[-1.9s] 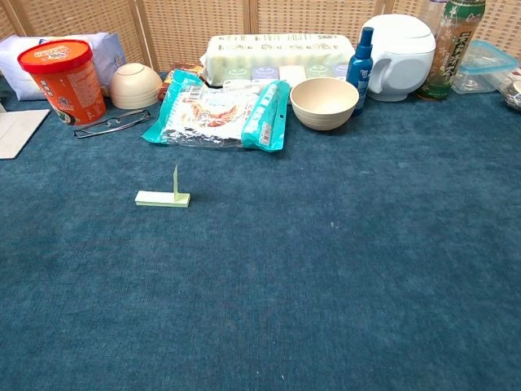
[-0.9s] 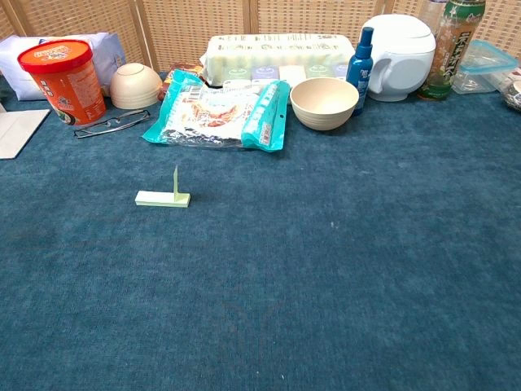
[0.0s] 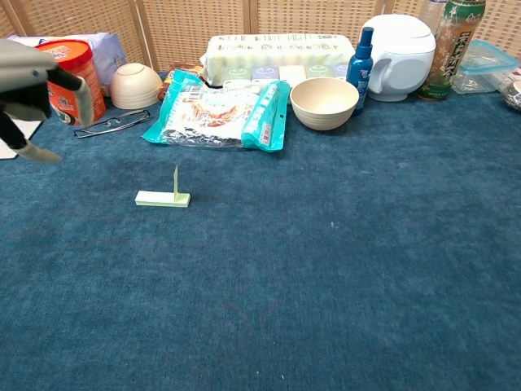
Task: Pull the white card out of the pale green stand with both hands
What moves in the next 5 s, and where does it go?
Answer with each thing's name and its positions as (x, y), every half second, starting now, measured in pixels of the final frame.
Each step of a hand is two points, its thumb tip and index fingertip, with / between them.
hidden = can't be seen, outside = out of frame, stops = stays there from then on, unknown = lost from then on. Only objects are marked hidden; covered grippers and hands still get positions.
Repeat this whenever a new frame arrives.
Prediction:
pale green sticky note pad: (163, 199) (163, 199) (163, 199) (163, 199) (163, 199) (164, 199) (167, 197) (168, 197) (168, 194) (168, 184) (150, 163)
pale paper slip: (177, 186) (177, 186) (177, 186) (177, 186) (177, 186) (178, 186) (181, 183) (181, 185) (181, 183) (180, 174) (157, 151)
left robot hand: (59, 159)/(87, 124) (96, 181)/(116, 151) (125, 197)/(138, 173) (135, 203)/(145, 182) (138, 206)/(147, 186) (143, 204)/(148, 188) (147, 200)/(152, 187) (146, 200)/(155, 185) (147, 199)/(155, 185) (148, 188)/(155, 175) (127, 168)/(137, 153)

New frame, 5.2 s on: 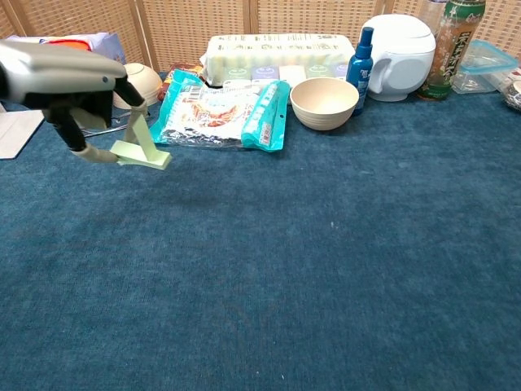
pale green sticky note pad: (141, 155) (133, 136) (155, 121) (185, 118) (214, 128) (230, 133) (243, 137) (257, 140) (263, 133) stops
pale paper slip: (146, 141) (138, 118) (161, 104) (194, 101) (226, 112) (243, 118) (256, 122) (274, 127) (281, 118) (281, 123) (282, 127)
left robot hand: (116, 159)/(129, 144) (109, 136)/(123, 121) (129, 121)/(143, 106) (159, 116)/(173, 101) (187, 125)/(204, 111) (202, 129)/(218, 115) (215, 132)/(230, 118) (229, 136)/(245, 121) (236, 129)/(250, 115) stops
right robot hand: outside (518, 160)/(495, 57) (414, 129)/(385, 64) (358, 128)/(330, 92) (329, 120)/(308, 94) (300, 126)/(279, 101) (286, 130)/(263, 103) (294, 125)/(269, 93) (292, 127)/(273, 105) (294, 124)/(282, 109) (291, 124)/(286, 115)

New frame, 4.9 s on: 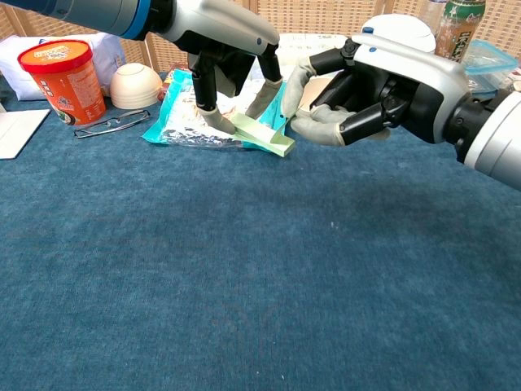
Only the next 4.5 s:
pale green sticky note pad: (262, 134) (260, 135) (261, 136) (258, 135) (247, 135) (223, 149) (197, 144) (177, 147) (197, 185) (204, 200)
pale paper slip: (282, 127) (282, 125) (283, 123) (283, 123) (282, 123) (301, 133) (336, 151) (370, 204) (373, 209) (374, 211)
left robot hand: (234, 130)/(248, 116) (233, 131)/(247, 117) (234, 133)/(248, 119) (230, 133)/(246, 120) (222, 139)/(236, 126) (199, 144)/(214, 132) (174, 142)/(187, 130) (158, 135)/(171, 129) (128, 117)/(155, 88) outside
right robot hand: (292, 124)/(287, 115) (288, 122)/(282, 113) (287, 120)/(287, 112) (287, 120)/(287, 112) (293, 121)/(292, 114) (306, 120)/(305, 112) (345, 133)/(339, 117) (396, 147)/(367, 90) (435, 124)/(408, 64) (492, 120)/(465, 56)

